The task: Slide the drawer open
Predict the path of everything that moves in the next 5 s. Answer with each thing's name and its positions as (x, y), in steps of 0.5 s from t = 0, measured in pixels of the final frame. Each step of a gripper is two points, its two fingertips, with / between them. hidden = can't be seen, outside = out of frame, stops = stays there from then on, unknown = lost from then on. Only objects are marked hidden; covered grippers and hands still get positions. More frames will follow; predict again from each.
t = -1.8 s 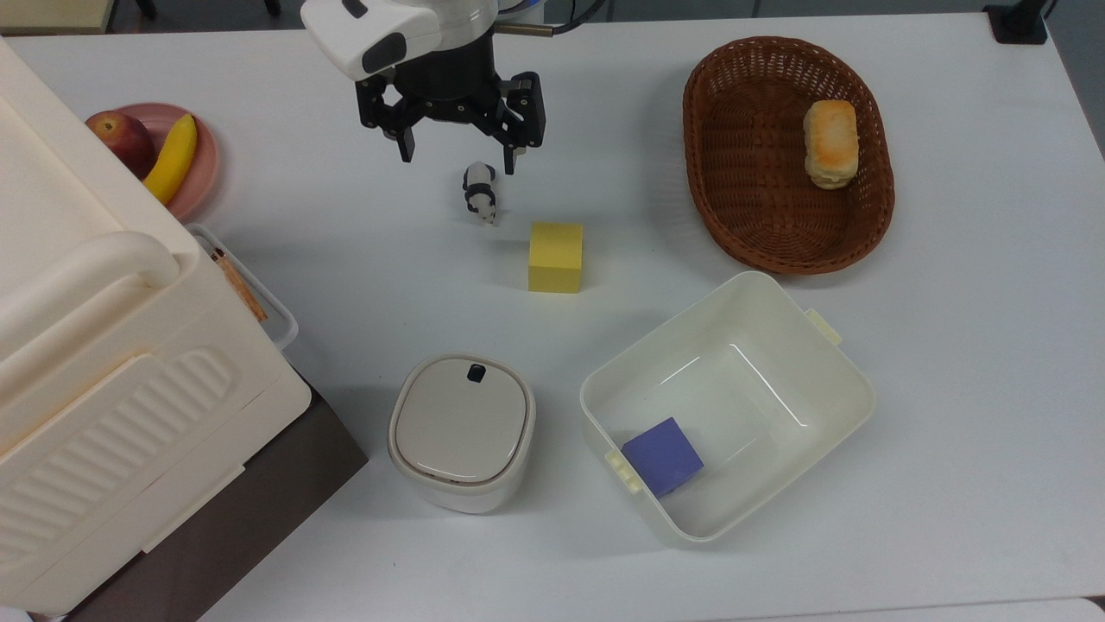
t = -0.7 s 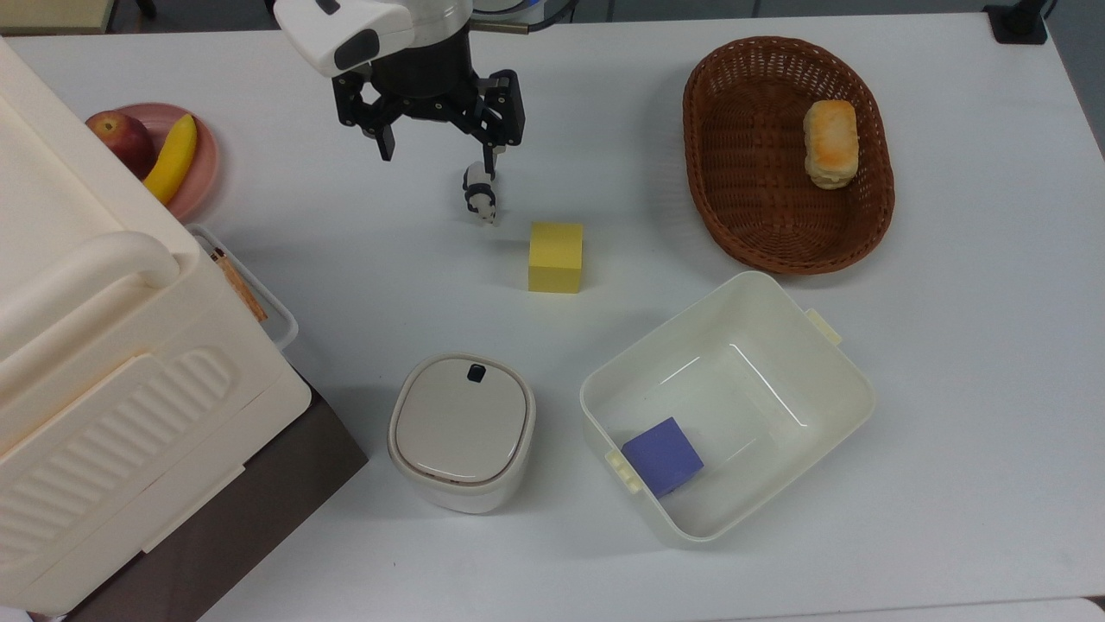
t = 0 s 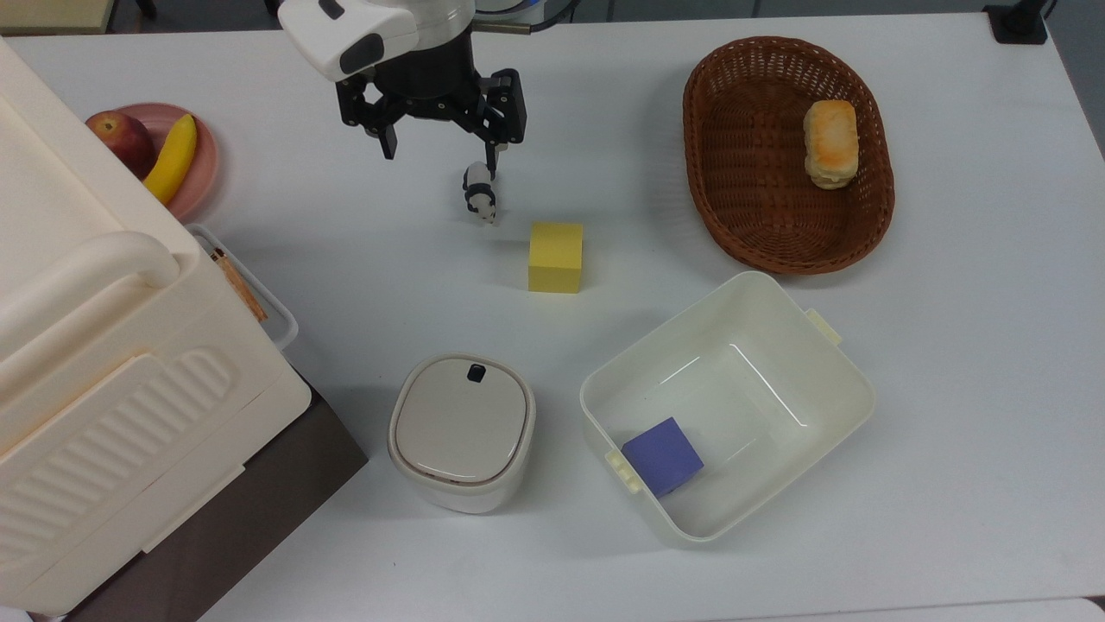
gripper: (394, 152)/(488, 162) (396, 148)/(489, 156) (414, 155)/(499, 161) (431, 182)/(463, 184) (425, 185)/(455, 187) (401, 175)/(441, 172) (353, 172)/(397, 165) (248, 176)/(305, 170) (218, 224)/(274, 220) (220, 238)/(275, 233) (230, 250)/(282, 244)

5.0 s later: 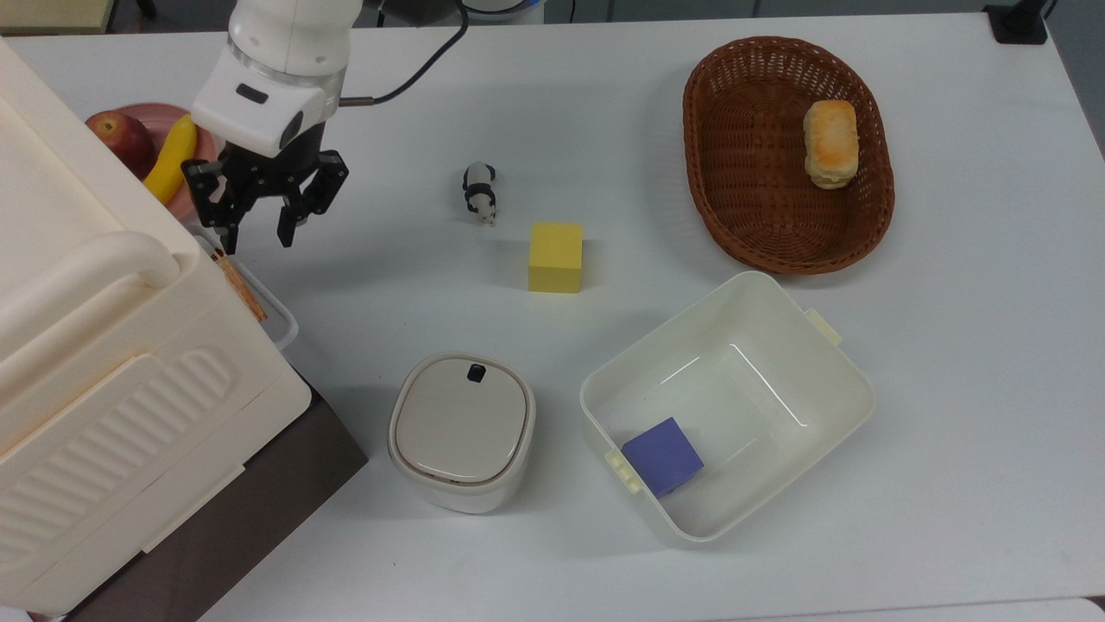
wooden drawer with white handle: (128, 387) (128, 387) (134, 382) (136, 381) (136, 380) (133, 383) (130, 385) (131, 384) (134, 381) (158, 362) (197, 332)
gripper: (229, 249)/(281, 242) (221, 283)/(270, 280) (249, 299)/(283, 297) (266, 271)/(295, 270) (258, 254)/(282, 254) (223, 257)/(253, 258) (238, 293)/(266, 293) (238, 292)/(293, 290) (242, 291)/(291, 290) (263, 281)/(290, 280) (310, 245)/(333, 241)

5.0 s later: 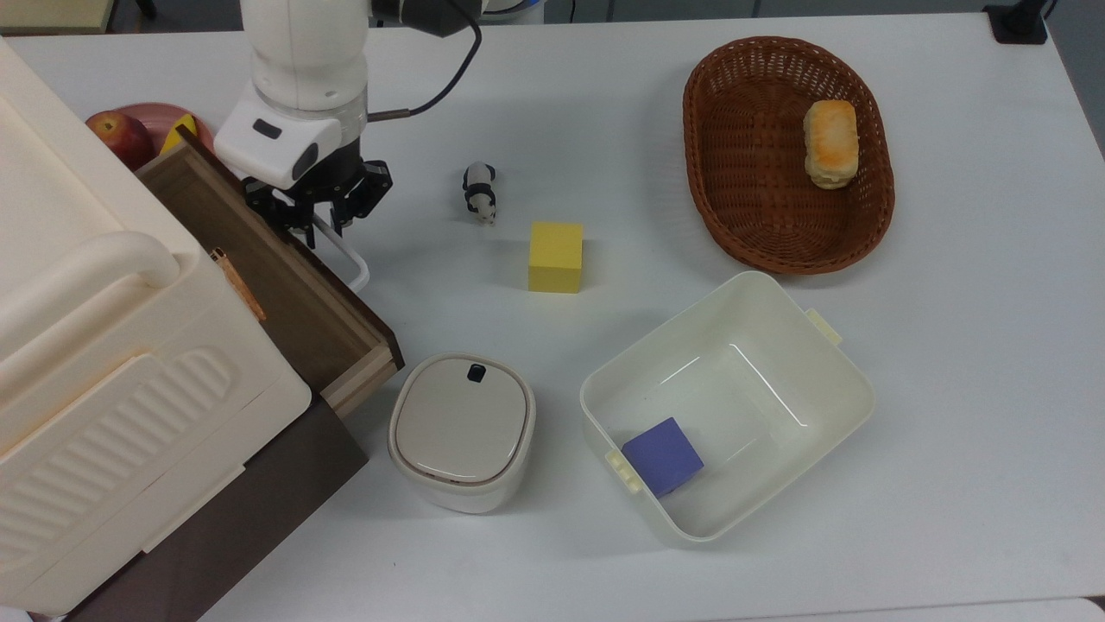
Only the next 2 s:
wooden drawer with white handle: (199, 330) (231, 305) stops
gripper: (312, 244)/(335, 240) (345, 220)/(368, 215) (339, 215)/(408, 199) (347, 153)/(434, 134) (440, 118)/(531, 119)

